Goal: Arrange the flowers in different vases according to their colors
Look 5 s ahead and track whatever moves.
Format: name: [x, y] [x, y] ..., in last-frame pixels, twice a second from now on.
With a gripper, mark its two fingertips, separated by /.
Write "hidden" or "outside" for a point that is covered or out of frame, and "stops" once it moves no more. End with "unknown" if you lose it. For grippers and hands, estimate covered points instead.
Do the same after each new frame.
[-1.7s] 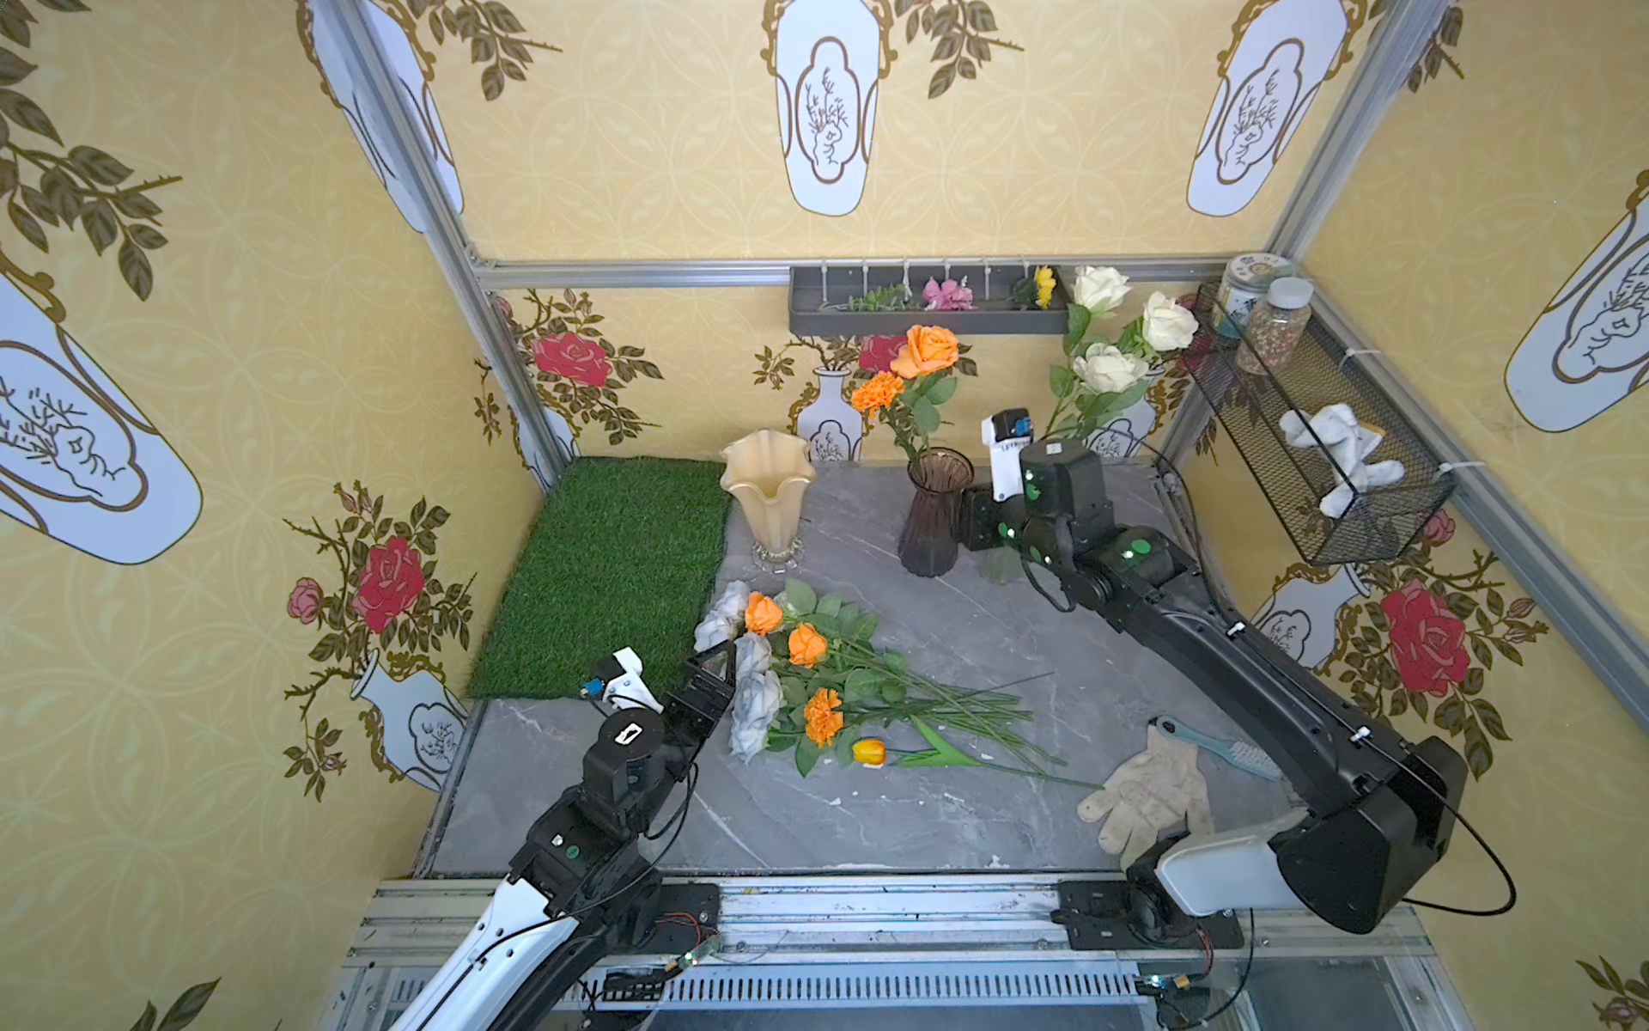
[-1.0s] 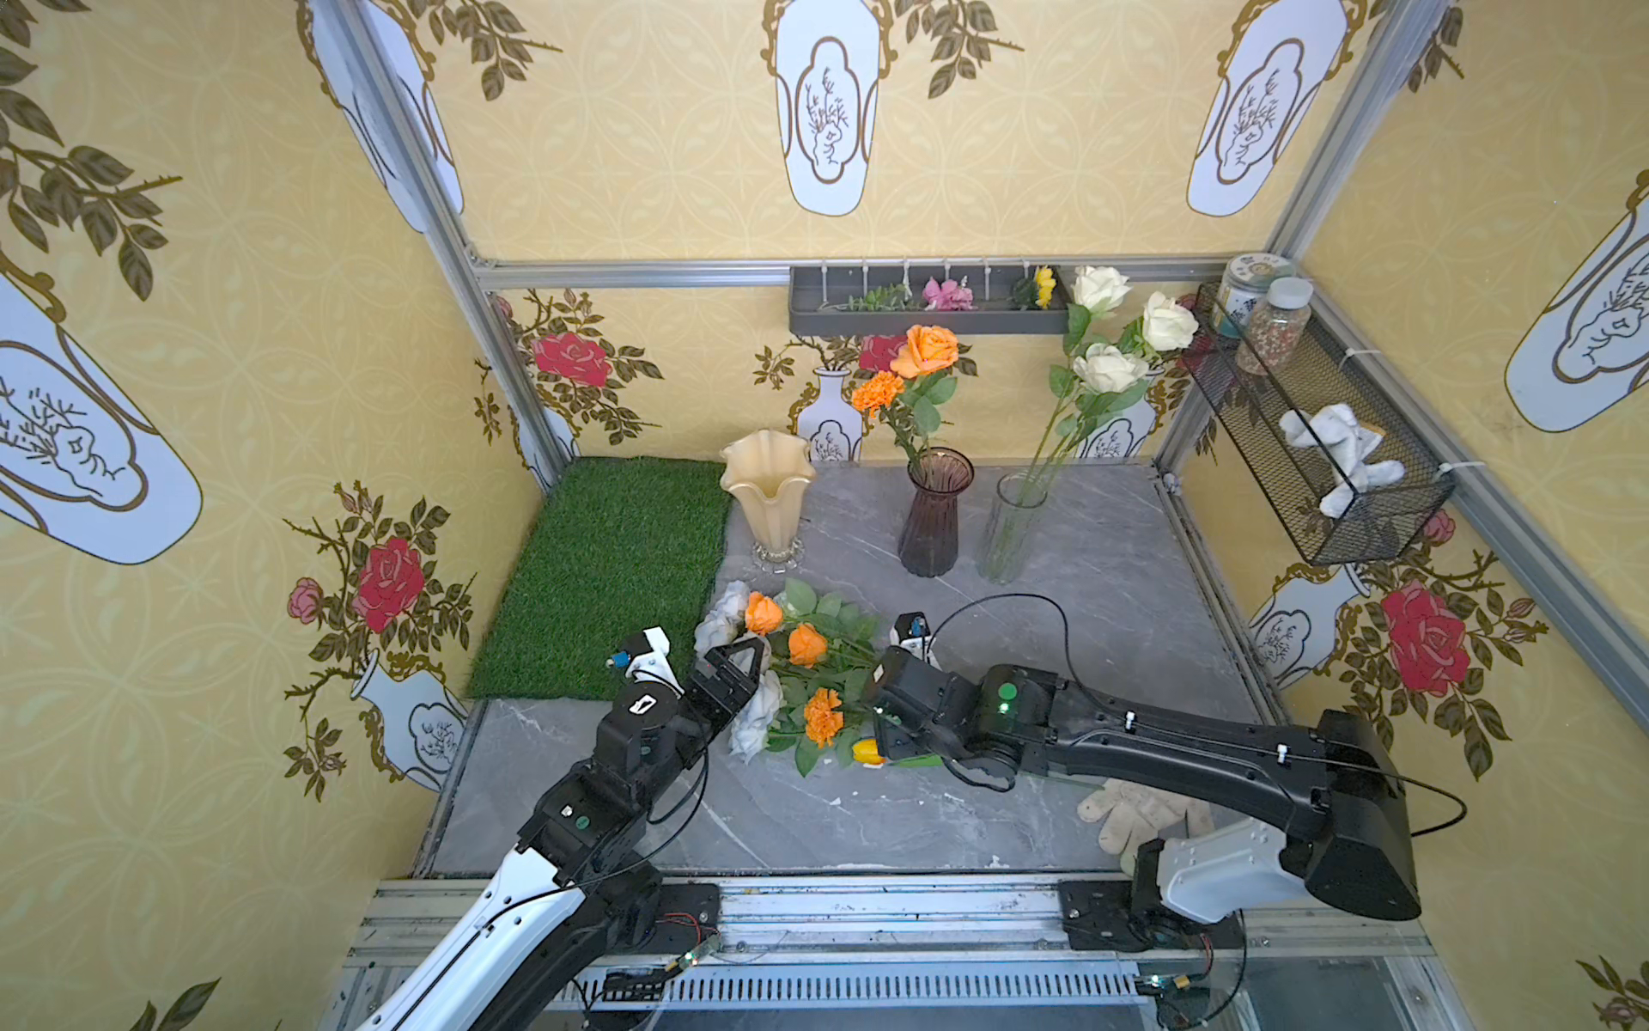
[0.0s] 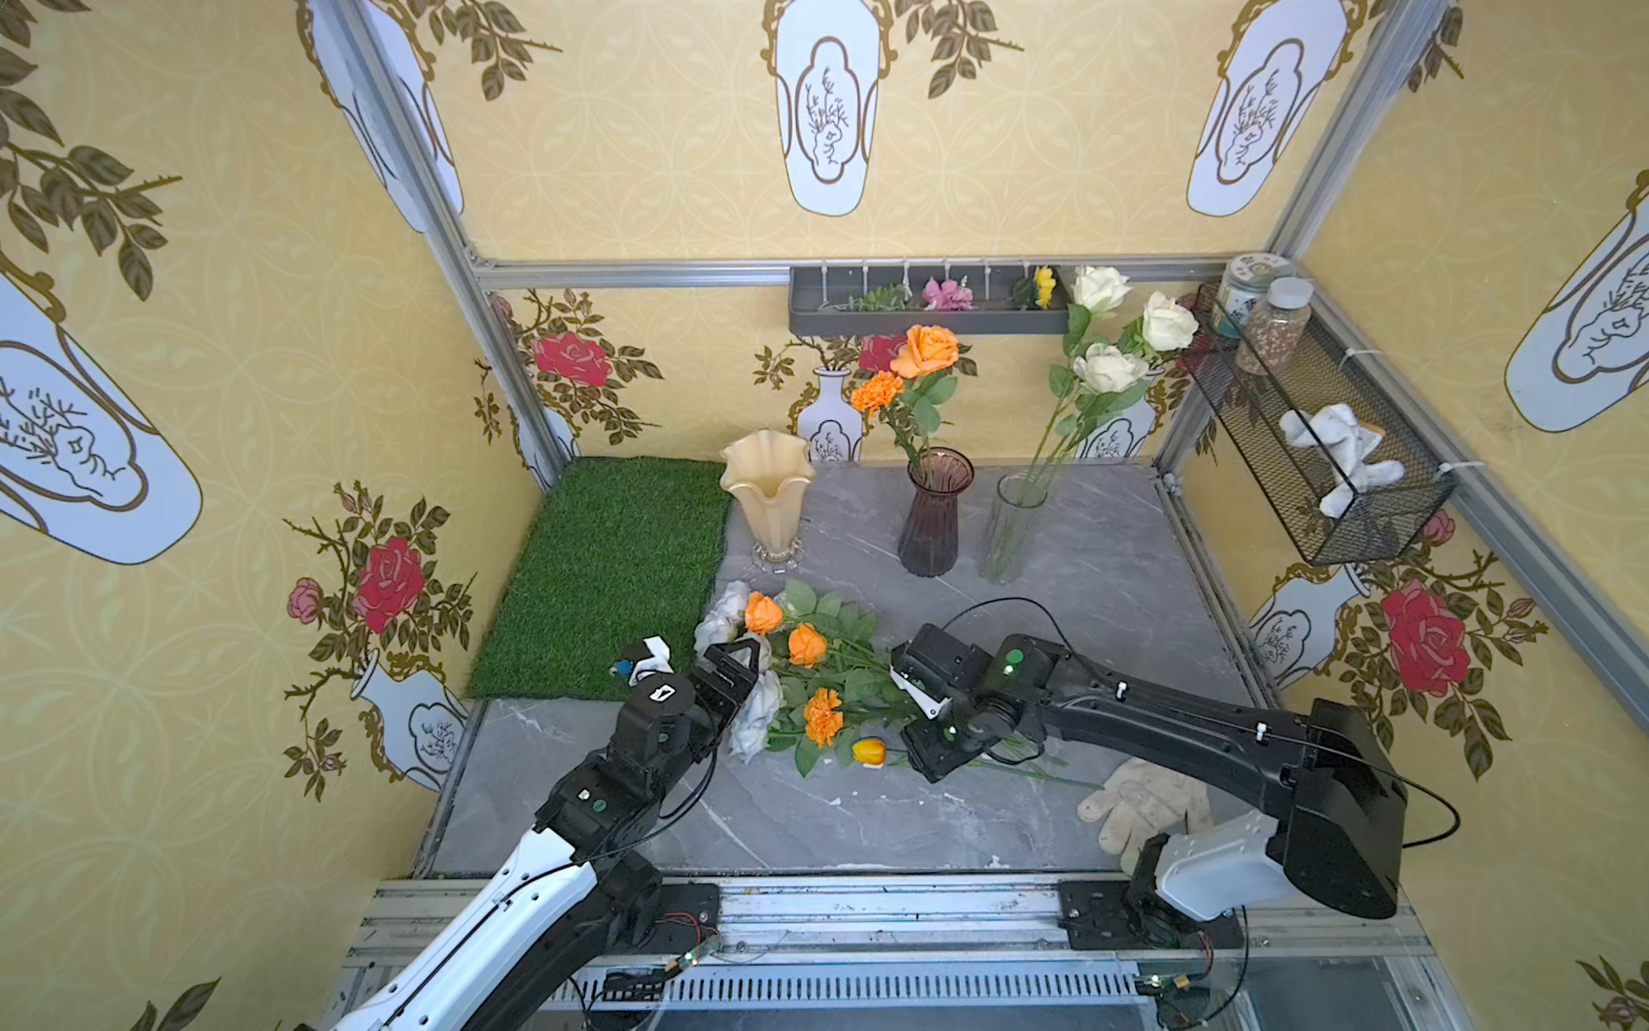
yellow tulip: [946, 755] [946, 755] [946, 755] [946, 755] [946, 755] [946, 766] [936, 777] [922, 732] [954, 548] [974, 386] [950, 373]
orange marigold: [873, 711] [873, 711] [873, 711] [873, 711] [873, 711] [872, 720] [870, 731] [871, 734] stops
robot's right gripper: [914, 761]/[949, 738] [939, 759]/[970, 736] [934, 767]/[961, 745] [931, 767]/[954, 744] [946, 771]/[969, 748] [948, 778]/[970, 755] [960, 788]/[961, 787] [934, 745]/[935, 743] [937, 571]/[939, 570] [962, 352]/[964, 352] [937, 380]/[939, 380]

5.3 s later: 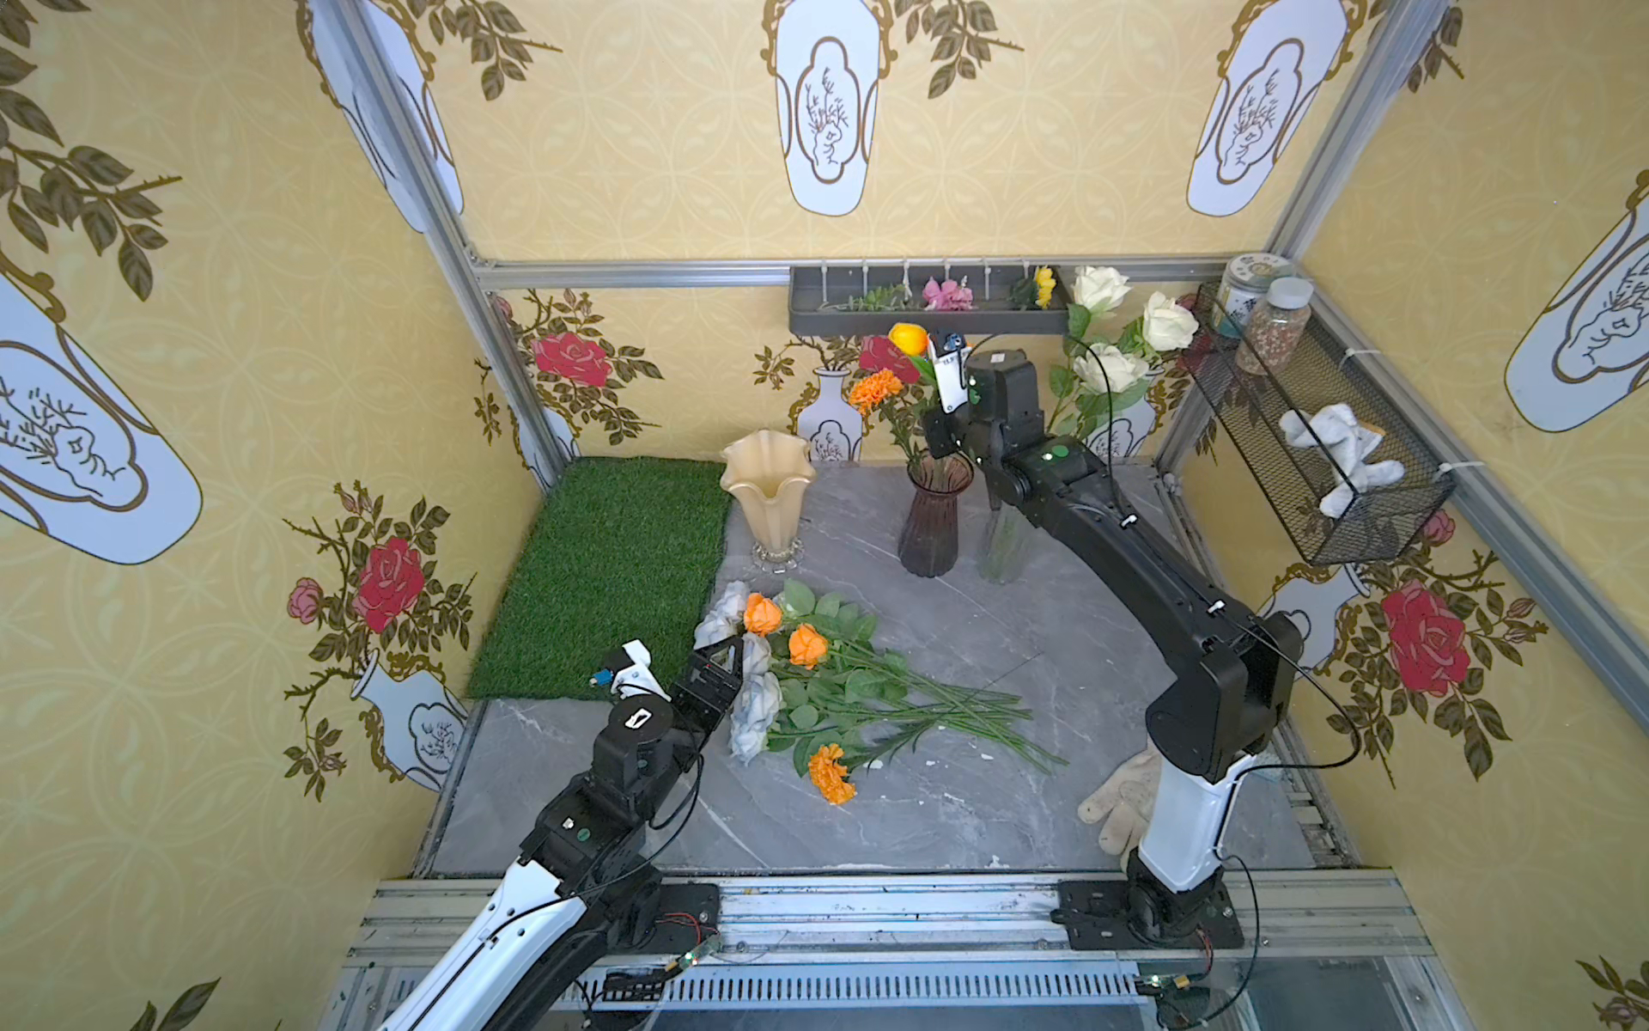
yellow tulip: [940, 394] [951, 366] [988, 331] [964, 367] [929, 415] [924, 450] [923, 469] stops
robot's right gripper: [938, 395]/[940, 394] [948, 364]/[950, 363] [979, 331]/[981, 330] [936, 376]/[938, 375] [931, 427]/[933, 426] [919, 430]/[964, 416] [951, 520]/[999, 511] [928, 684]/[961, 669] [920, 673]/[938, 665] [920, 679]/[930, 674] [908, 681]/[909, 681]

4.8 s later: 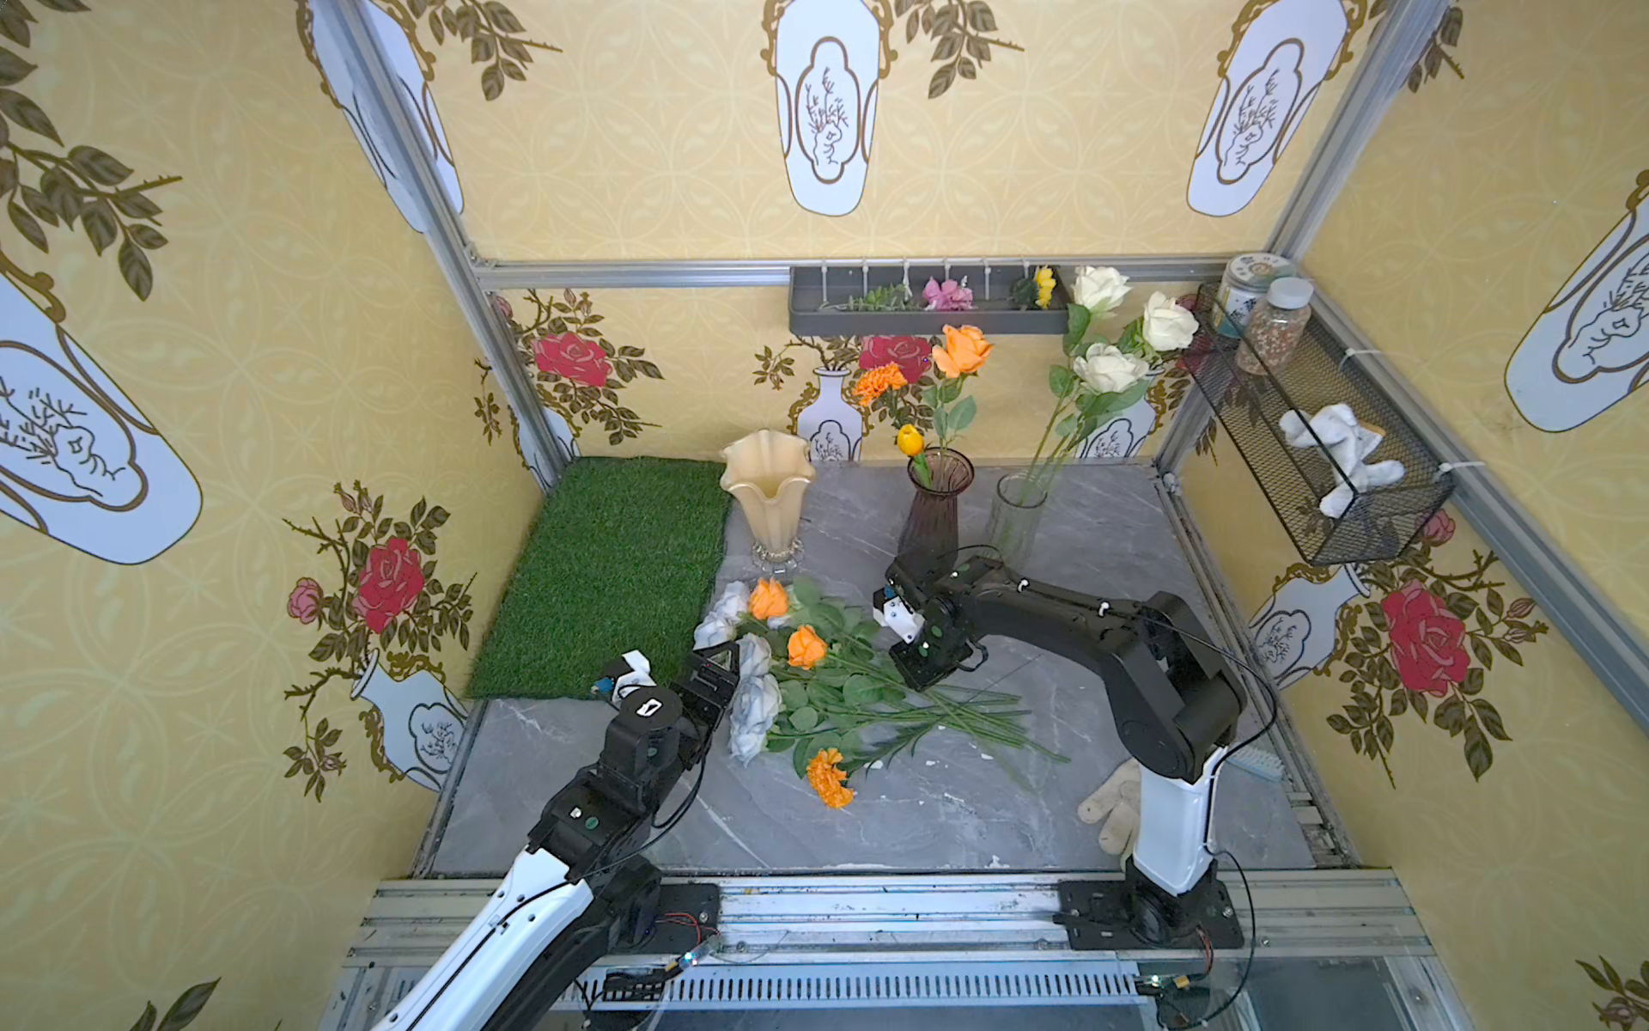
orange rose: [848, 637] [839, 593] [860, 478] [928, 304] [1004, 197] [906, 302] [890, 379] stops
robot's right gripper: [910, 682]/[915, 680] [909, 659]/[910, 658] [907, 595]/[908, 594] [956, 414]/[958, 413] [976, 335]/[978, 334] [934, 400]/[936, 400] [934, 402]/[979, 388] [970, 438]/[1018, 433] [880, 664]/[924, 653] [877, 680]/[919, 676] [911, 684]/[937, 685]

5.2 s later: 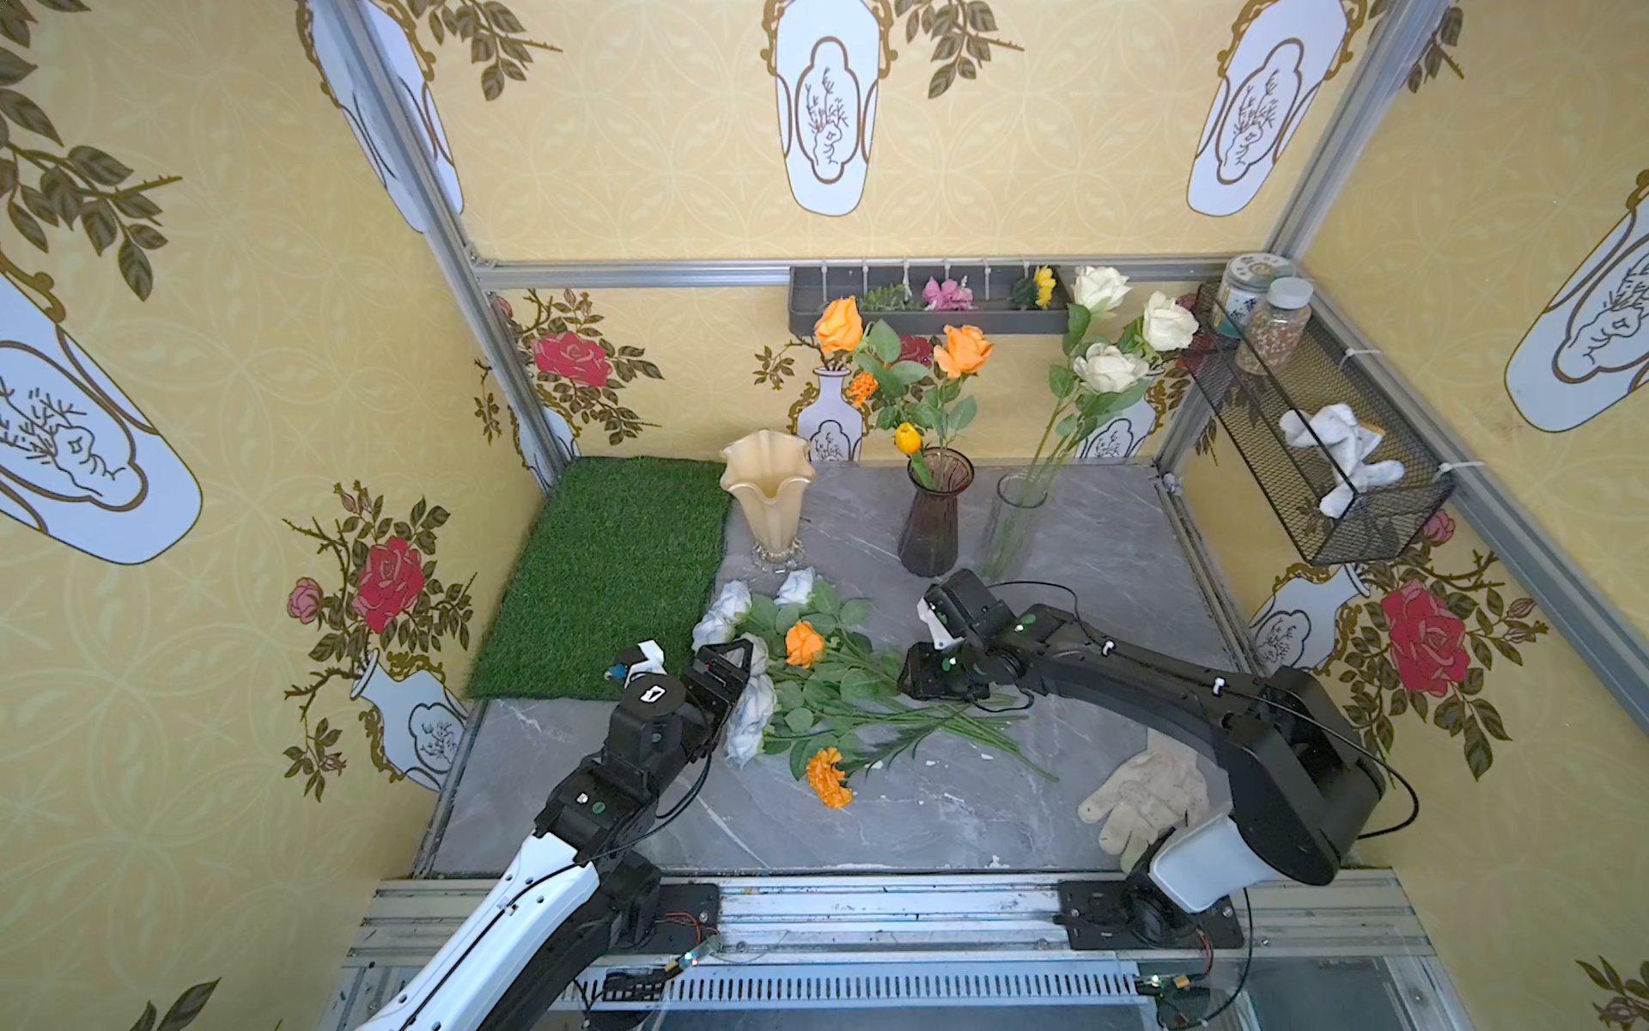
orange rose: [871, 680] [871, 680] [876, 678] [876, 678] [876, 678] [876, 678] [886, 678] [866, 642] [870, 566] [900, 431] [944, 323]
orange marigold: [879, 747] [879, 747] [879, 747] [879, 747] [879, 747] [879, 747] [876, 758] [868, 750] [851, 739] [836, 733] [840, 724]
robot's right gripper: [900, 684]/[925, 686] [880, 688]/[905, 685] [885, 692]/[910, 688] [893, 679]/[908, 675] [905, 690]/[918, 686] [907, 694]/[918, 690] [907, 696]/[909, 695] [900, 656]/[900, 655] [892, 584]/[894, 583] [889, 471]/[890, 470] [944, 340]/[945, 339]

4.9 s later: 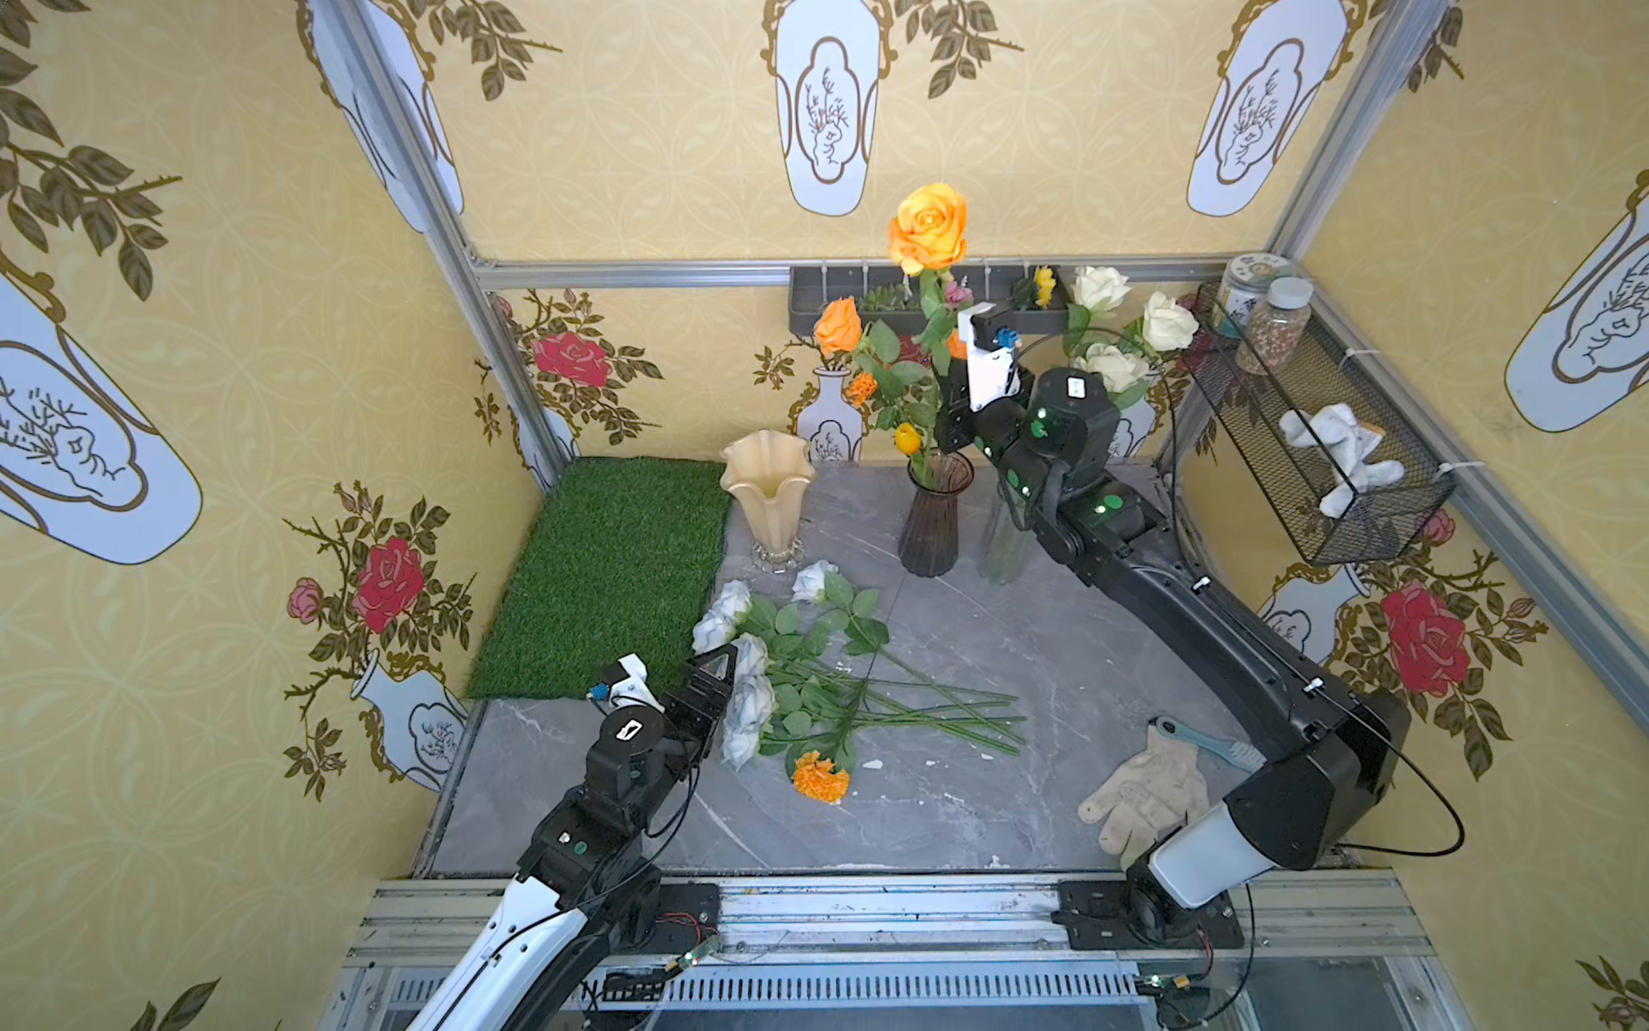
orange rose: [943, 322] [947, 324] [940, 354] [915, 408] stops
orange marigold: [840, 724] [838, 722] [837, 722] [837, 722] [837, 722] [837, 722] [837, 722] [837, 722] [846, 728] [848, 697] [839, 629]
robot's left gripper: [722, 692]/[738, 648] [721, 691]/[738, 647] [721, 689]/[738, 646] [721, 687]/[738, 644] [719, 686]/[735, 644] [721, 690]/[735, 648] [718, 695]/[732, 653] [717, 695]/[731, 653] [717, 695]/[731, 653] [718, 696]/[732, 654] [768, 681]/[786, 656]
robot's right gripper: [936, 359]/[937, 358] [954, 358]/[956, 357] [949, 408]/[950, 408] [931, 415]/[969, 403] [938, 533]/[973, 529] [906, 677]/[937, 686] [874, 676]/[893, 686] [872, 667]/[887, 676] [873, 676]/[877, 678] [897, 645]/[898, 646] [914, 586]/[914, 587]

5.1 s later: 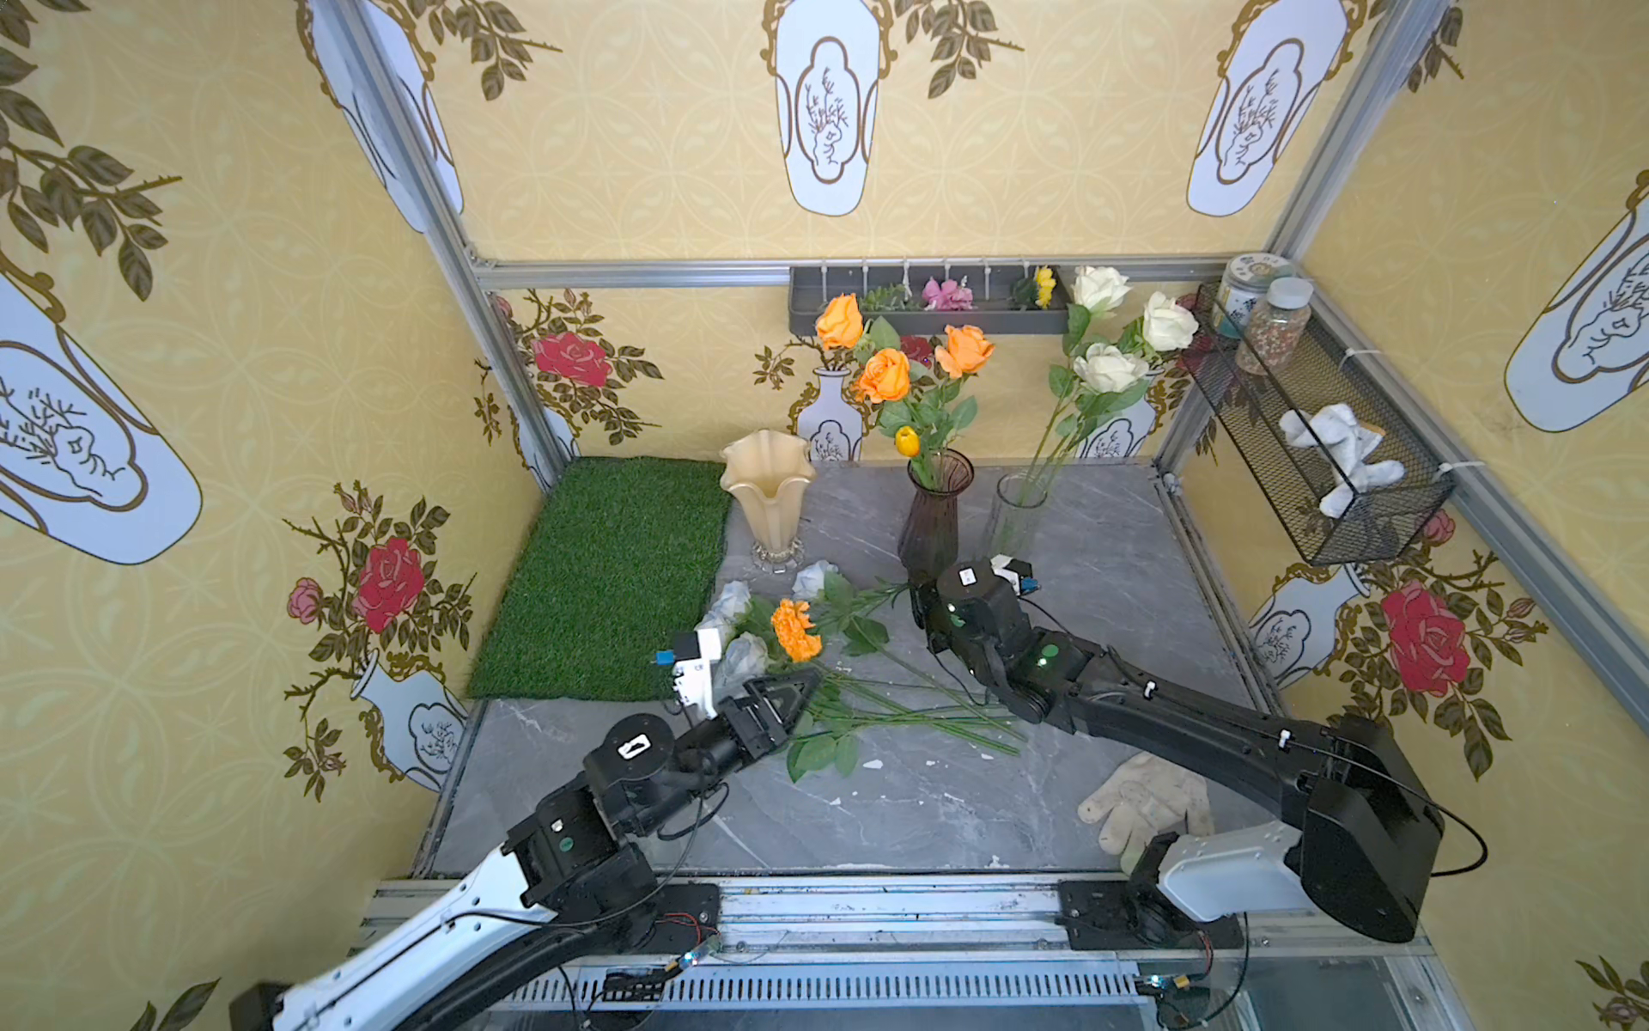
orange marigold: [837, 613] [815, 581] [816, 577] [807, 581] [798, 586] [790, 590] [777, 589] [768, 581] [742, 560] [772, 474] [868, 420]
robot's left gripper: [800, 691]/[824, 674] [879, 643]/[904, 632] [844, 615]/[854, 597] [837, 574]/[841, 555] [850, 588]/[855, 568] [834, 569]/[837, 548] [825, 557]/[826, 545] [819, 551]/[819, 550] [795, 523]/[795, 522] [819, 461]/[821, 460] [937, 408]/[940, 408]
robot's right gripper: [914, 571]/[914, 573] [894, 548]/[894, 549] [898, 542]/[898, 543] [881, 545]/[881, 546] [872, 539]/[872, 540] [862, 545]/[862, 546] [852, 544]/[851, 545] [850, 548]/[850, 549] [871, 554]/[870, 593] [1019, 631]/[1059, 667] [1070, 644]/[1128, 672]

